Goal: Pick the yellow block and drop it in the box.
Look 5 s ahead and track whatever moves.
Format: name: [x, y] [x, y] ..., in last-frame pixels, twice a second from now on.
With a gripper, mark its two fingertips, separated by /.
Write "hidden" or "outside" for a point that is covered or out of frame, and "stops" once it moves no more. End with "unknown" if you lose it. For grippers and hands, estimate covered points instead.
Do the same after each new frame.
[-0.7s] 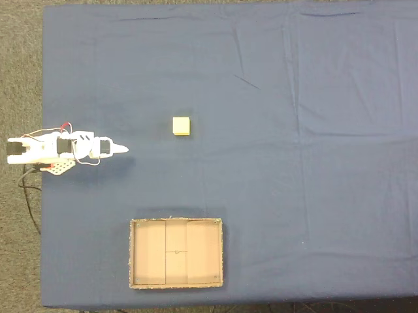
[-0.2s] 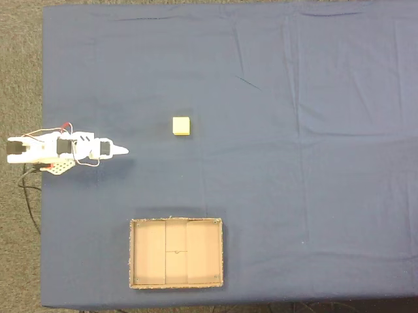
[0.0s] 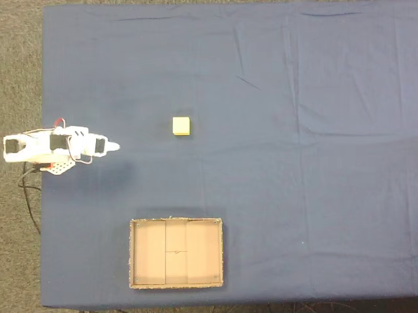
yellow block: [181, 126] [181, 126] [181, 126] [180, 125] [178, 154] [173, 201] [168, 249] [175, 253] stops
gripper: [122, 146]/[122, 146] [158, 126]/[136, 133] [172, 128]/[149, 134] [175, 127]/[164, 130] [161, 125]/[151, 129] [136, 234]/[130, 231] [165, 248]/[155, 245] [166, 231]/[154, 230] [132, 148]/[132, 148] stops

